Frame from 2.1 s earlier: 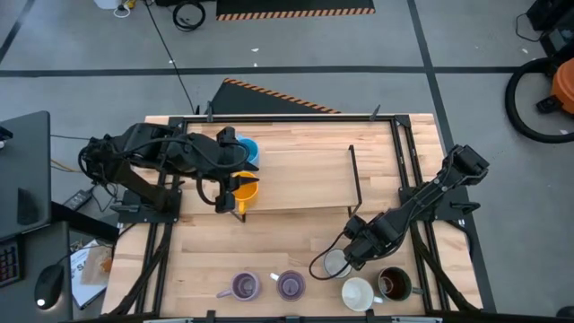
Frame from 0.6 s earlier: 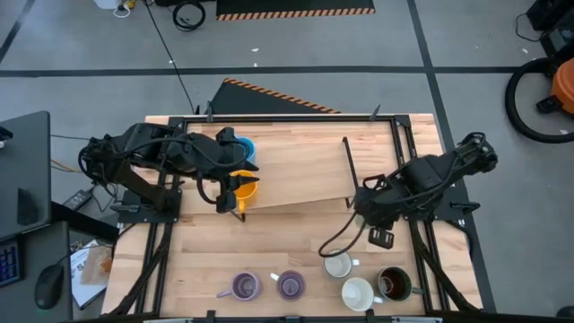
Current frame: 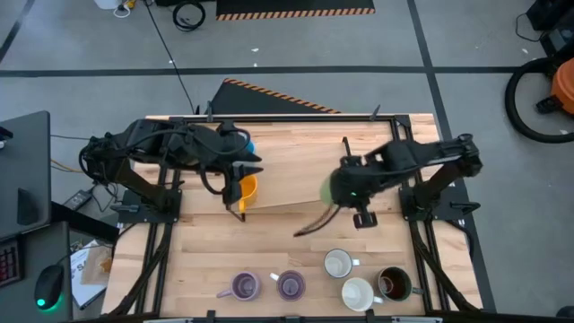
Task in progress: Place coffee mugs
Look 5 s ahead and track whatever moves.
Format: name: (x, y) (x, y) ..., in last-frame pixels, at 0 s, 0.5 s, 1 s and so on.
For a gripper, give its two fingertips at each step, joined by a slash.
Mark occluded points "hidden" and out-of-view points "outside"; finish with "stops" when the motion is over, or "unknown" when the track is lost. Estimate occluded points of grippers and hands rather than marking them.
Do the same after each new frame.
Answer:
light green mug: (335, 189) (330, 158) (329, 153) stops
robot's left gripper: (262, 160)/(263, 169) (262, 157)/(264, 166) (262, 157)/(263, 166) (261, 158)/(262, 166) (261, 158)/(262, 166) (264, 145)/(266, 153) stops
robot's right gripper: (343, 201)/(342, 200) (335, 174)/(335, 173) (336, 166)/(335, 164) (337, 165)/(335, 160) (338, 160)/(335, 154) (346, 154)/(345, 147) (354, 150)/(355, 143) (359, 158)/(361, 146) (358, 148)/(363, 131) (349, 154)/(351, 138) (340, 158)/(340, 143)

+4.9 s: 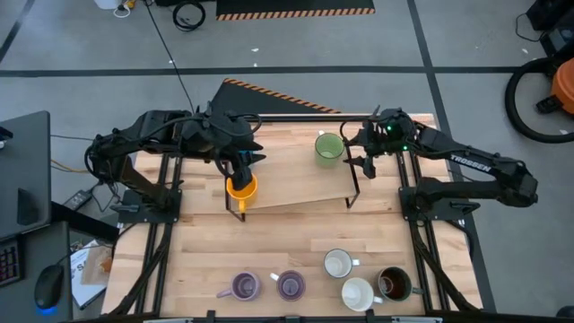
light green mug: (329, 150) (324, 151) (314, 154) (307, 155) (292, 158) (284, 155) (280, 155) (276, 154) stops
robot's right gripper: (342, 160)/(343, 145) (334, 162)/(333, 148) (325, 166)/(324, 152) (317, 167)/(318, 153) (303, 171)/(304, 156) (295, 168)/(296, 154) (289, 167)/(291, 153) (288, 164)/(290, 150) (285, 161)/(287, 147) (284, 168)/(286, 155) (284, 166)/(287, 153)

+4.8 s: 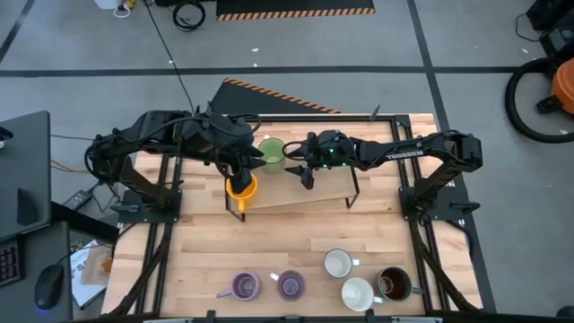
robot's right gripper: (284, 168)/(287, 155) (283, 164)/(286, 151) (282, 161)/(286, 148) (287, 161)/(291, 147) (313, 184)/(314, 169) (330, 228)/(329, 211) (356, 245)/(362, 233) (375, 269)/(387, 261) (378, 283)/(392, 278) (375, 285)/(389, 281) (377, 281)/(384, 279)

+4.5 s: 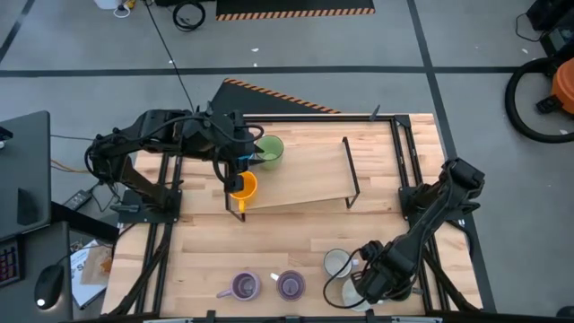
dark grey mug: (395, 284) hidden hidden hidden hidden (350, 215) (326, 176) (324, 173) (321, 169) stops
robot's right gripper: (375, 285)/(389, 281) (377, 281)/(384, 279) (378, 274)/(380, 272) (380, 255)/(380, 252) (382, 243)/(382, 240) (355, 233)/(354, 230) (329, 201)/(329, 198) (324, 192)/(324, 189) (323, 188)/(323, 186) (325, 184)/(325, 181) (326, 185)/(325, 178)

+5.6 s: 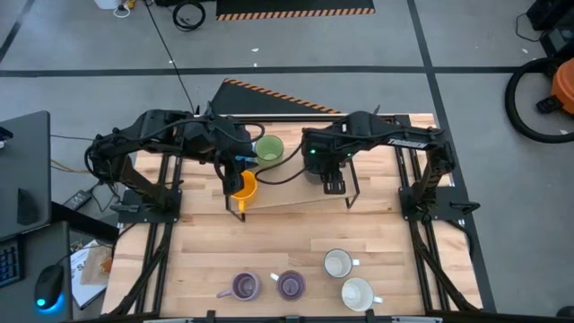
dark grey mug: (318, 166) (318, 166) (318, 166) (318, 166) (314, 161) (309, 154) (305, 152) stops
robot's right gripper: (322, 179)/(321, 165) (333, 172)/(334, 156) (344, 182)/(348, 167) (330, 188)/(337, 171) (323, 182)/(331, 166) (316, 172)/(324, 157) (308, 172)/(315, 157) (307, 170)/(315, 154) (313, 174)/(321, 159) (322, 197)/(326, 181) (334, 233)/(334, 215)

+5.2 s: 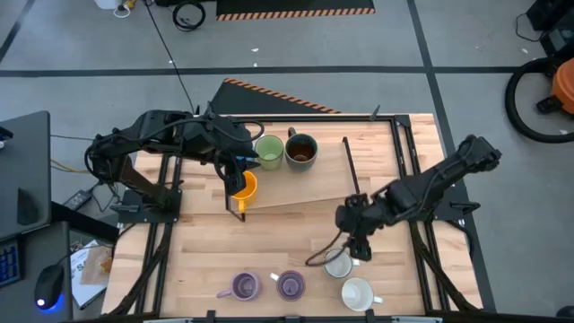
white mug with blue pattern: (338, 263) (338, 263) (338, 263) (338, 263) (338, 263) hidden hidden hidden hidden (341, 186) (339, 173)
robot's right gripper: (343, 246)/(343, 229) (350, 256)/(355, 239) (345, 260)/(352, 247) (326, 269)/(331, 254) (323, 272)/(330, 258) (325, 264)/(330, 252) (328, 256)/(328, 253) (338, 248)/(337, 247) (351, 235)/(351, 233) (354, 204)/(353, 202) (348, 172)/(347, 171)

